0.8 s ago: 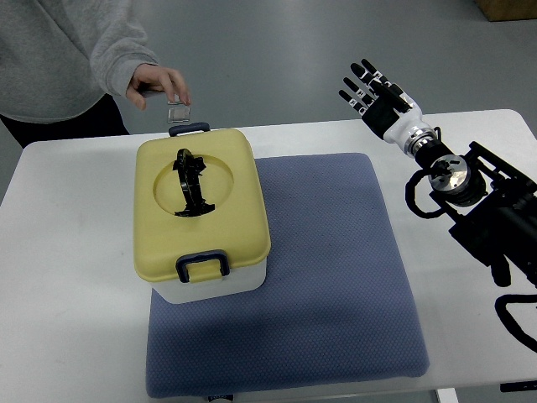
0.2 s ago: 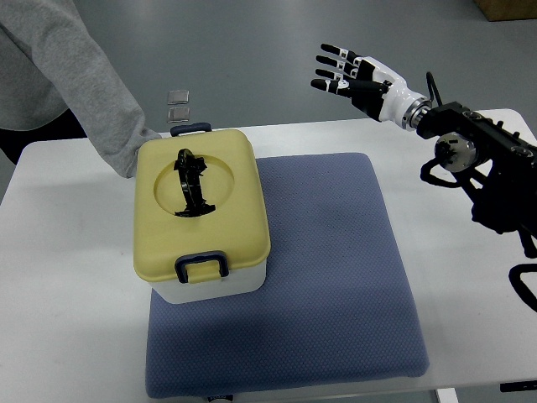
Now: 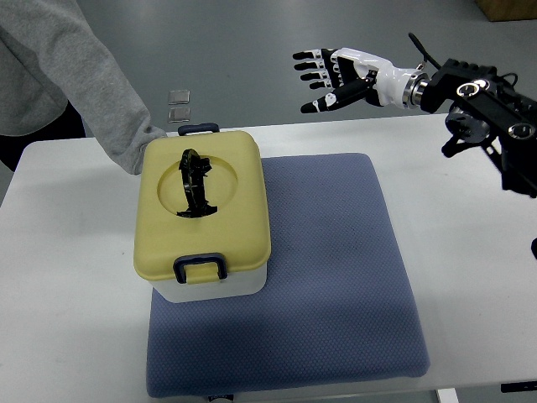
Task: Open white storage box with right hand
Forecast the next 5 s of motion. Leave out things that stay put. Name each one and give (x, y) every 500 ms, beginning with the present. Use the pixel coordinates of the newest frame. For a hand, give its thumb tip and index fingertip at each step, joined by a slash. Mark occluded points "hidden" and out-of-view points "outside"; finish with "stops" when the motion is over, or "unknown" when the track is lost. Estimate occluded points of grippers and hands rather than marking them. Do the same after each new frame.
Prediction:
yellow lid with black handle: (202, 205) (202, 205) (202, 205) (202, 205) (202, 205) (202, 205) (190, 201) (199, 159) (284, 151) (370, 184) (334, 221)
white and black robot hand: (302, 109)/(294, 56) (277, 127)/(249, 74) (252, 144)/(204, 91) (231, 161)/(167, 108) (216, 174)/(152, 121) (205, 181)/(139, 130) (197, 174)/(149, 149) (221, 122)/(192, 114) (305, 115)/(282, 108) (378, 156)/(357, 149) (340, 197)/(309, 176)

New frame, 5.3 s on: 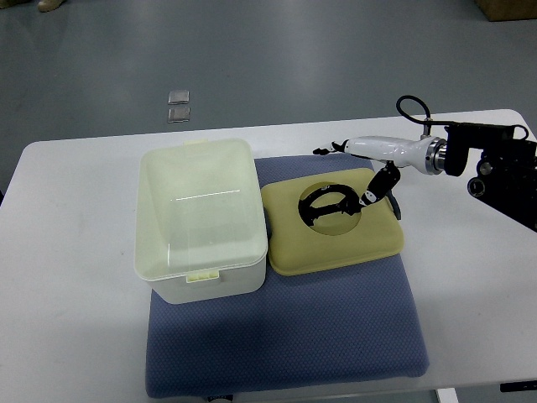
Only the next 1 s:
white and black robot hand: (361, 203)/(315, 152) (356, 45)/(372, 12) (362, 47)/(373, 42)

